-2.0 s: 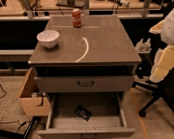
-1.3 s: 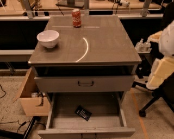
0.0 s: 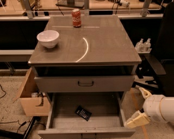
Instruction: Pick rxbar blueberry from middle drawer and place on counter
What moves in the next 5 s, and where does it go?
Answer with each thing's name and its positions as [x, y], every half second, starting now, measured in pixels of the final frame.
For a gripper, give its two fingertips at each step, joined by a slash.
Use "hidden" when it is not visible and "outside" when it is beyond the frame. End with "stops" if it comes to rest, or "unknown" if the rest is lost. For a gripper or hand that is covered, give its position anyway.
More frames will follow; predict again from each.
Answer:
robot gripper with yellow fingers: [125, 125]/[140, 89] [121, 123]/[136, 87] [116, 120]/[133, 86] [104, 118]/[121, 88] [92, 117]/[109, 90] [82, 119]/[97, 94] [80, 119]/[96, 94] [79, 118]/[94, 94] [80, 119]/[92, 96] [79, 122]/[91, 99] [76, 125]/[89, 102]

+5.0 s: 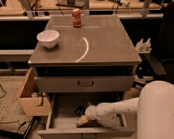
dark blue rxbar blueberry: [83, 113] [83, 113] [83, 113] [83, 113] [83, 114] [84, 114] [86, 113] [93, 111] [101, 111] [109, 109] [116, 103]
robot gripper with yellow fingers: [76, 125]/[89, 102] [75, 124]/[87, 103] [74, 124]/[85, 105] [75, 120]/[82, 107] [76, 116]/[80, 109] [77, 116]/[81, 108] [80, 115]/[83, 107] [86, 112]/[91, 105] [94, 111]/[98, 104] [101, 109]/[105, 101] [107, 103]/[112, 95]

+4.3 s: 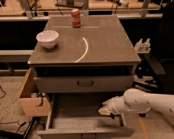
dark blue rxbar blueberry: [107, 111] [114, 105] [121, 99] [126, 91] [125, 74] [116, 63] [104, 53] [95, 49] [91, 48] [91, 49] [89, 53]
robot gripper with yellow fingers: [99, 111]/[103, 103] [105, 105]/[110, 97] [112, 99]/[116, 90] [116, 90]/[122, 82] [114, 75]/[120, 65] [105, 65]/[111, 55] [94, 57]/[98, 46] [85, 54]/[88, 43] [82, 53]/[83, 42] [82, 55]/[83, 43] [83, 60]/[83, 39]

